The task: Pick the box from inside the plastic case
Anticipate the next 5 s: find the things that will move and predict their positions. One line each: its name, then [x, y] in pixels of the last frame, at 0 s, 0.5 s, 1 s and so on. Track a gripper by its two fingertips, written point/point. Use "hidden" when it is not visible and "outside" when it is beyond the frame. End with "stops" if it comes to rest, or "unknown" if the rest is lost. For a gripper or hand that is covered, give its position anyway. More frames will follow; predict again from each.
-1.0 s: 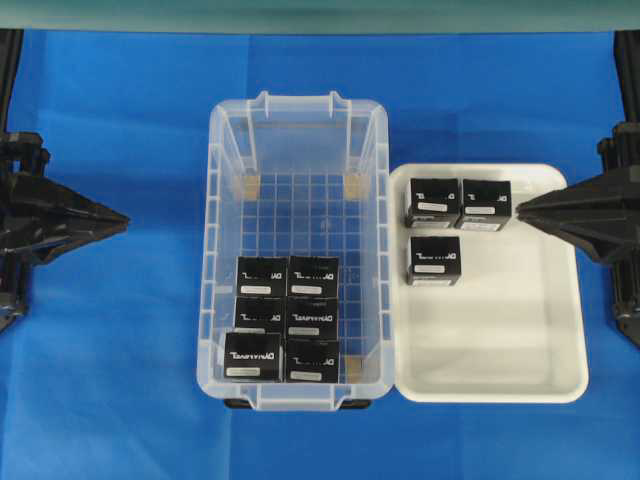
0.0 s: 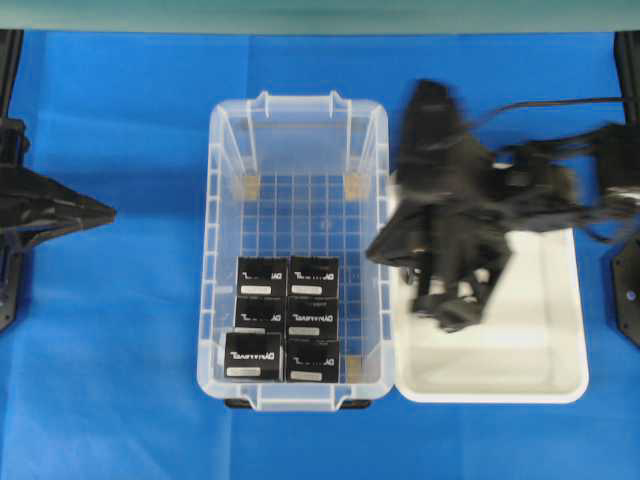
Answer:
small black box: [252, 357] [252, 357] [252, 357] [252, 357] [252, 356] [254, 355] [255, 340] [256, 330] [259, 327] [265, 271] [351, 211]
robot's left gripper: [93, 195]/[93, 196] [83, 191]/[83, 191] [72, 190]/[72, 190] [60, 190]/[60, 190] [60, 189]/[60, 189] [59, 190]/[59, 190] [60, 189]/[60, 189] [60, 190]/[60, 190] [59, 188]/[59, 188] [53, 186]/[53, 186] [50, 183]/[50, 183]
robot's right gripper: [375, 261]/[375, 261] [307, 274]/[307, 271] [273, 312]/[274, 306] [256, 373]/[260, 309] [245, 393]/[250, 327] [240, 397]/[247, 333] [250, 380]/[256, 316] [246, 370]/[253, 307] [251, 362]/[255, 315] [255, 304]/[261, 258] [346, 244]/[348, 193]

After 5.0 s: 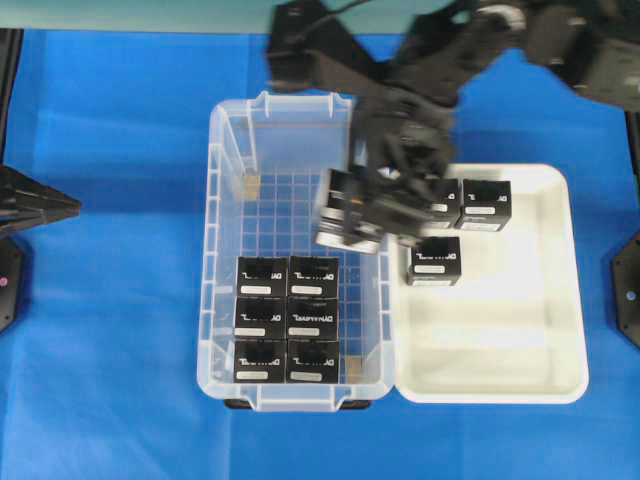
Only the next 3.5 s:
small black box: [352, 211] [436, 229] [520, 247] [494, 259] [490, 262] stops
robot's right gripper: [347, 244]/[349, 193] [503, 268]/[504, 219] [521, 277]/[520, 232] [492, 288]/[490, 245] [486, 291]/[482, 249] [484, 290]/[480, 247] [472, 290]/[469, 230] [484, 240]/[487, 170]

